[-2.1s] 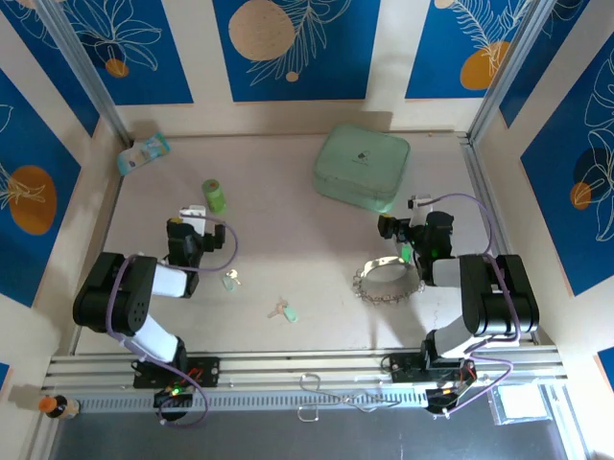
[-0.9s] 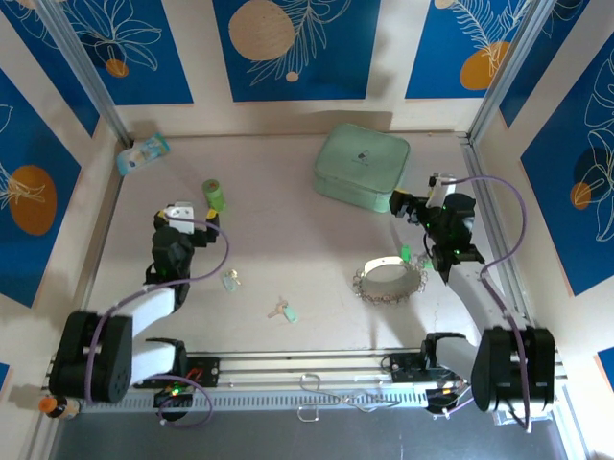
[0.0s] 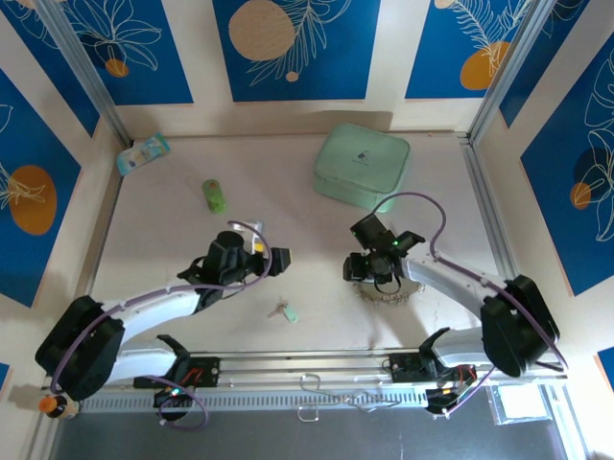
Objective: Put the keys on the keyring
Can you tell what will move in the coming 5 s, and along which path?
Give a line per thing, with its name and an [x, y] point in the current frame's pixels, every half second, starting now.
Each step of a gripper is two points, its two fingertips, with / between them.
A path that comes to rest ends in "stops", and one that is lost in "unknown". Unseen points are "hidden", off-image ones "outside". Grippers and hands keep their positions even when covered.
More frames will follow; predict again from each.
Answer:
large metal keyring with green tags: [390, 279] [390, 279] [390, 279] [390, 279] [383, 277] [374, 275] stops
robot's left gripper: [263, 247]/[288, 251] [299, 265]/[322, 269] [311, 263]/[333, 267] [312, 261]/[334, 264] [313, 260]/[335, 264] [310, 261]/[332, 265] [307, 261]/[330, 264] [307, 258]/[329, 262] [306, 260]/[328, 263] [298, 262]/[321, 265] [296, 262]/[319, 265]
robot's right gripper: [351, 274]/[367, 275] [374, 286]/[385, 288] [391, 293]/[399, 296] [395, 294]/[403, 297] [400, 297]/[401, 297] [382, 290]/[382, 290] [371, 292]/[379, 293] [392, 285]/[400, 289] [359, 262]/[367, 264] [348, 250]/[356, 250] [347, 254]/[353, 253]

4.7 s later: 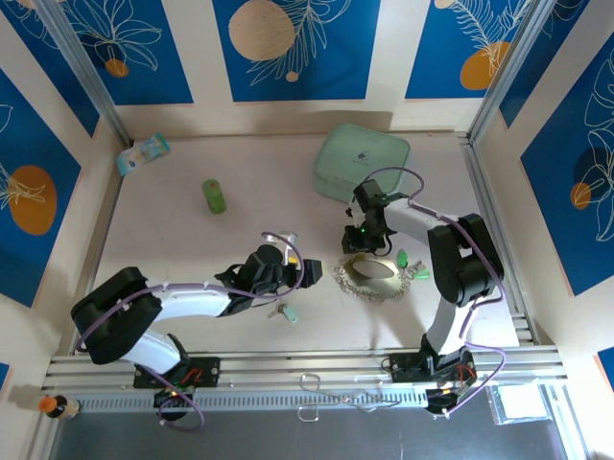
large metal keyring with green tags: [371, 277] [371, 277] [371, 277] [370, 278] [370, 277] [362, 270] [345, 257] [332, 262] [321, 273] [312, 283] [309, 286]
robot's left gripper: [297, 262]/[320, 265] [296, 262]/[319, 265] [296, 262]/[319, 265] [296, 262]/[319, 265] [296, 262]/[319, 265] [285, 249]/[308, 259] [287, 223]/[307, 240] [296, 223]/[306, 237] [305, 255]/[308, 267] [307, 267]/[308, 273] [308, 275]/[308, 276]
robot's right gripper: [348, 252]/[356, 251] [347, 255]/[354, 254] [348, 256]/[355, 255] [349, 258]/[353, 258] [347, 258]/[348, 257] [340, 247]/[341, 246] [335, 235]/[335, 235] [319, 245]/[319, 244] [315, 261]/[315, 261] [311, 268]/[311, 267] [315, 270]/[316, 257]

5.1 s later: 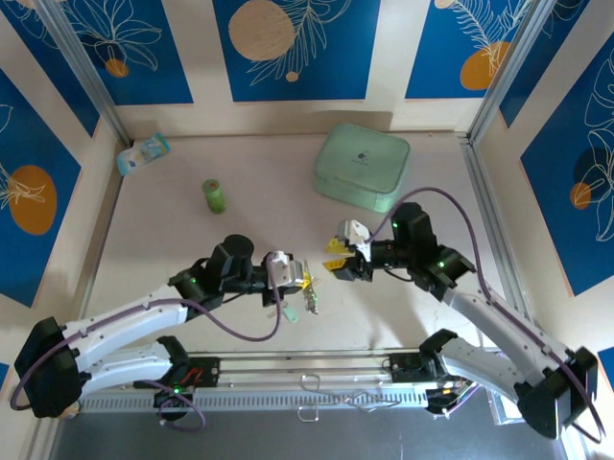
robot's left gripper: [308, 279]/[308, 279] [310, 280]/[310, 281] [311, 281]/[311, 281] [304, 269]/[306, 282] [303, 266]/[305, 277] [306, 272]/[306, 273] [307, 274]/[307, 274] [309, 271]/[309, 272] [308, 268]/[309, 276] [299, 262]/[302, 275] [299, 263]/[302, 276]
robot's right gripper: [323, 265]/[325, 251] [320, 284]/[320, 271] [315, 283]/[315, 277] [316, 272]/[316, 271] [317, 269]/[317, 268] [313, 272]/[313, 270] [324, 272]/[325, 260] [313, 273]/[313, 263] [312, 270]/[312, 269] [319, 262]/[319, 262] [319, 264]/[319, 264]

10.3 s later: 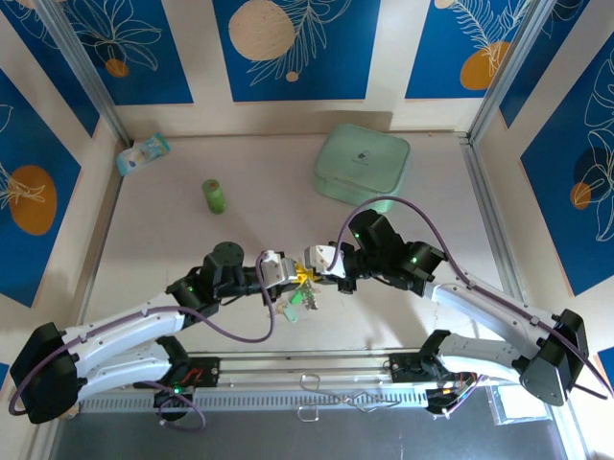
large metal keyring with green tags: [308, 286] [303, 274] [287, 255] [276, 245] [273, 241] [264, 237] stops
robot's left gripper: [306, 272]/[306, 275] [301, 262]/[301, 263] [280, 235]/[281, 235] [269, 224]/[269, 225] [267, 223]/[267, 223] [255, 220]/[256, 220] stops
robot's right gripper: [310, 275]/[310, 274] [329, 256]/[332, 244] [316, 296]/[319, 285] [298, 326]/[303, 311] [288, 306]/[296, 292] [295, 302]/[306, 300] [287, 300]/[296, 299] [287, 298]/[294, 298] [284, 299]/[291, 299] [283, 302]/[290, 301] [280, 304]/[285, 303]

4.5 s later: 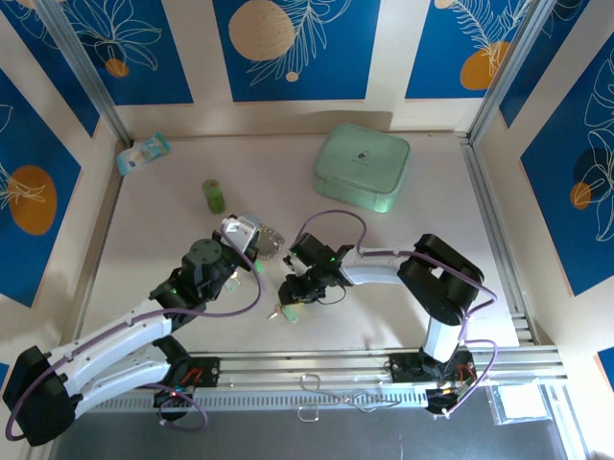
large metal keyring with green tags: [262, 239] [262, 239] [263, 239] [274, 250] [294, 268] [299, 269] [299, 267] [297, 266] [298, 267] [299, 267] [305, 278]
key with mint green tag: [282, 312] [288, 307] [293, 301] [309, 283] [330, 256] [320, 254] [306, 257] [301, 256] [299, 260] [296, 269] [302, 277]
robot's left gripper: [254, 223]/[254, 223] [254, 223]/[254, 223] [254, 223]/[254, 223] [265, 228]/[265, 228] [290, 251]/[291, 252] [295, 252]/[295, 252] [295, 250]/[295, 250] [295, 250]/[295, 251] [293, 251]/[293, 251] [298, 253]/[298, 253] [305, 264]/[305, 265]
robot's right gripper: [283, 302]/[290, 301] [280, 304]/[285, 304] [287, 303]/[287, 303] [317, 280]/[317, 280] [337, 245]/[338, 244] [316, 252]/[317, 251] [307, 252]/[307, 251] [304, 246]/[304, 245] [304, 246]/[305, 246] [323, 246]/[330, 234] [313, 270]/[314, 256]

